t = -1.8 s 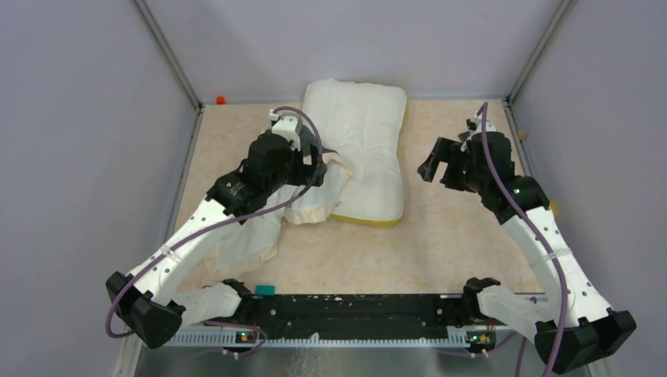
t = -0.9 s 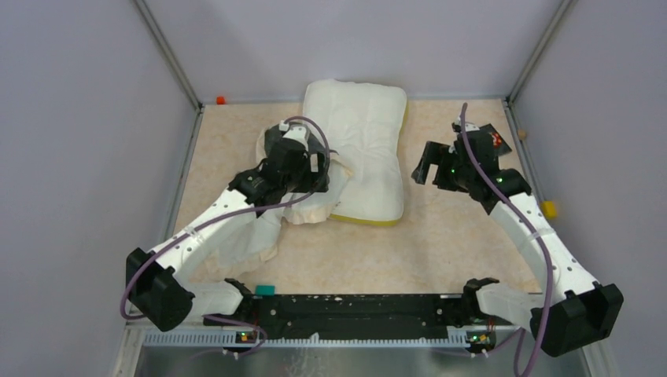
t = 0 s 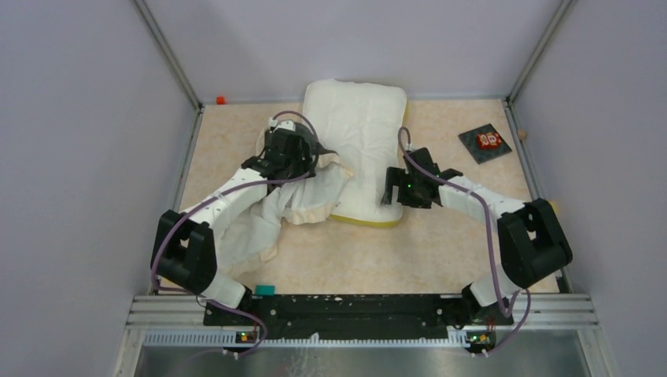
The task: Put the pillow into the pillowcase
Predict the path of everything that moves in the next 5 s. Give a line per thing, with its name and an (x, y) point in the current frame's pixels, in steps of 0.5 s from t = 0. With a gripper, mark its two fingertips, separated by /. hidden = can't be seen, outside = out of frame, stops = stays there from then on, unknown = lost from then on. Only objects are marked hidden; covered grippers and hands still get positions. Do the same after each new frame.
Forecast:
white pillow with yellow edge: (356, 152) (351, 164) (346, 174) (347, 179) (347, 179) (360, 185) (399, 195) (446, 218) (453, 220) stops
grey ruffled pillowcase: (273, 202) (259, 198) (249, 195) (252, 196) (252, 195) (257, 193) (267, 190) (273, 186) stops
robot's left gripper: (289, 174)/(311, 170) (266, 163)/(266, 163) (239, 135)/(248, 129) (269, 148)/(296, 141) (324, 191)/(351, 194) (330, 203)/(330, 203) (343, 201)/(343, 201) (400, 213)/(400, 213) (386, 201)/(408, 206) (274, 189)/(302, 179) (258, 232)/(283, 218)
robot's right gripper: (383, 202)/(410, 205) (395, 196)/(396, 196) (365, 222)/(369, 221) (369, 136)/(395, 134) (364, 135)/(386, 131) (387, 147)/(387, 147) (437, 165)/(438, 165) (459, 182)/(478, 193) (429, 170)/(451, 180) (344, 161)/(367, 157) (325, 174)/(344, 166)

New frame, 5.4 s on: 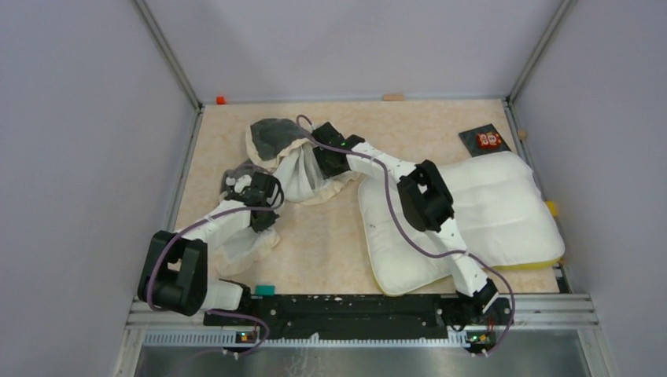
white pillow with yellow edge: (456, 221) (456, 221) (456, 221) (456, 221) (456, 221) (456, 221) (456, 221) (456, 221) (456, 218) (450, 206) (447, 200)
grey ruffled pillowcase: (273, 185) (282, 149) (300, 128) (296, 158) (277, 192) (278, 190) (275, 186) (269, 185) (266, 185) (266, 184) (268, 190)
robot's left gripper: (267, 225)/(267, 225) (249, 148)/(249, 148) (239, 79)/(239, 79) (198, 139)/(224, 127) (294, 174)/(318, 170) (289, 216)/(310, 207) (238, 206)/(254, 189) (234, 193)/(256, 177) (290, 171)/(315, 167) (336, 198)/(360, 199) (349, 241)/(352, 243)
robot's right gripper: (327, 176)/(337, 172) (336, 136)/(337, 136) (382, 72)/(383, 72) (362, 194)/(362, 194) (361, 197)/(385, 191) (378, 195)/(403, 191) (383, 190)/(408, 188) (376, 217)/(401, 208) (388, 217)/(389, 217) (412, 168)/(413, 168) (425, 158)/(427, 158)

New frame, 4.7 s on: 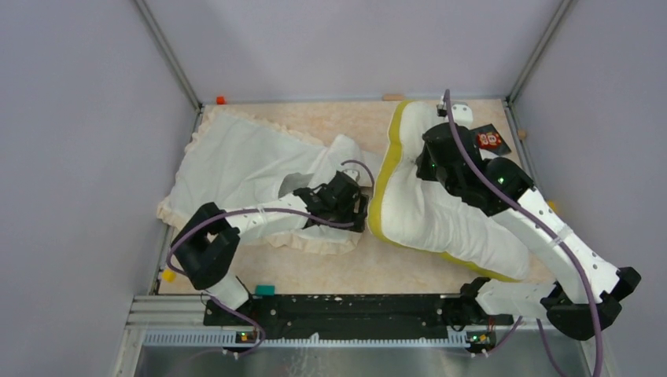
white pillow with yellow edge: (446, 200) (449, 200) (445, 203) (434, 208) (428, 211) (426, 213) (410, 215) (405, 217) (395, 216) (390, 219) (387, 215)
grey ruffled pillowcase: (266, 184) (270, 195) stops
robot's left gripper: (338, 222)/(362, 226) (352, 268)/(352, 268) (333, 243)/(358, 248) (298, 200)/(317, 199) (300, 200)/(313, 200) (302, 194)/(302, 194) (300, 186)/(300, 186) (301, 178)/(301, 178) (299, 178)/(299, 178) (294, 173)/(294, 173) (300, 176)/(300, 176)
robot's right gripper: (421, 159)/(422, 159) (430, 158)/(431, 158) (423, 160)/(425, 160) (394, 172)/(395, 172) (381, 181)/(382, 181) (381, 186)/(382, 186) (349, 190)/(350, 190) (345, 201)/(346, 201) (333, 198)/(334, 198) (330, 215)/(331, 214) (327, 206)/(328, 205)

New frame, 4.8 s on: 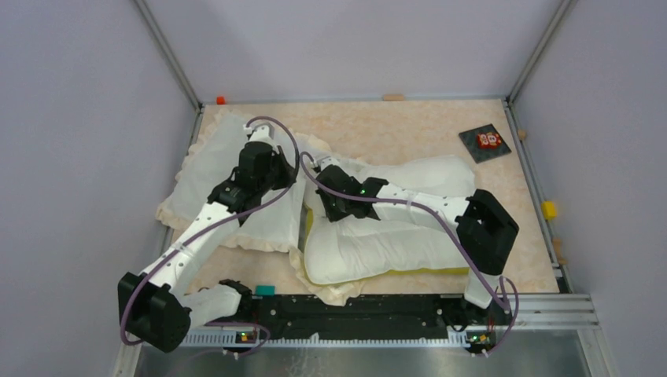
white pillow with yellow edge: (389, 219) (382, 206) stops
robot's left gripper: (295, 171)/(295, 171) (305, 189)/(305, 189) (300, 199)/(304, 199) (291, 197)/(305, 194) (290, 198)/(305, 194) (284, 199)/(284, 199) (294, 208)/(294, 208) (295, 210)/(295, 210) (300, 209)/(300, 209) (308, 210)/(308, 210) (314, 211)/(317, 211)
robot's right gripper: (328, 213)/(329, 213) (323, 175)/(324, 175) (324, 185)/(325, 184) (323, 186)/(324, 186) (323, 187)/(324, 186) (323, 185)/(326, 185) (310, 213)/(329, 197) (320, 235)/(321, 234) (318, 203)/(318, 203) (310, 213)/(319, 210) (333, 178)/(354, 173)

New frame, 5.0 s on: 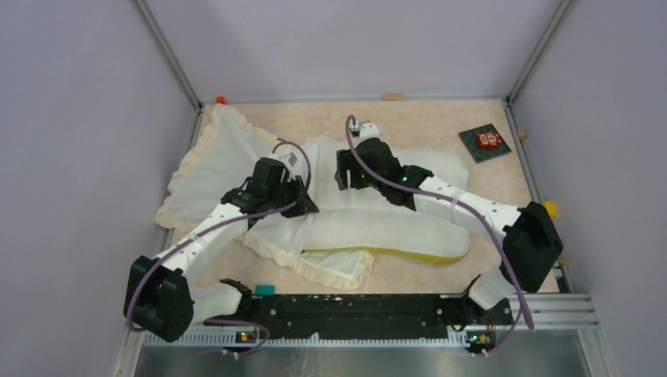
robot's left gripper: (314, 211)/(318, 210) (301, 177)/(321, 174) (301, 162)/(314, 161) (309, 159)/(309, 159) (330, 151)/(330, 151) (338, 169)/(338, 169) (341, 169)/(346, 168) (307, 180)/(330, 178) (285, 224)/(302, 223) (294, 226)/(294, 226) (306, 213)/(306, 213)
robot's right gripper: (337, 176)/(358, 171) (347, 194)/(361, 192) (339, 177)/(360, 173) (321, 167)/(340, 158) (332, 168)/(332, 168) (338, 156)/(338, 156) (346, 157)/(359, 162) (344, 200)/(363, 194) (327, 236)/(342, 217) (332, 227)/(333, 226) (329, 208)/(330, 207)

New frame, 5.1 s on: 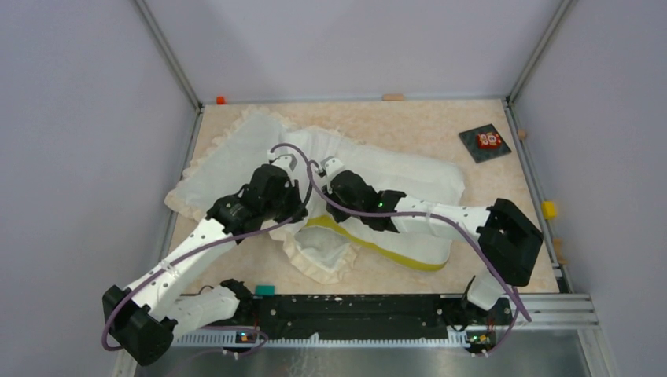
robot's left gripper: (307, 213)/(307, 213) (322, 216)/(322, 216) (314, 215)/(315, 215) (308, 165)/(332, 162) (324, 144)/(346, 144) (331, 142)/(331, 142) (360, 130)/(360, 130) (353, 148)/(354, 148) (344, 142)/(370, 145) (300, 200)/(328, 204) (285, 257)/(309, 254)
robot's right gripper: (329, 206)/(330, 206) (318, 203)/(319, 203) (326, 199)/(342, 196) (358, 153)/(379, 151) (371, 161)/(374, 161) (369, 160)/(370, 161) (359, 149)/(360, 149) (363, 144)/(378, 151) (417, 187)/(438, 195) (420, 208)/(449, 217) (360, 244)/(386, 226)

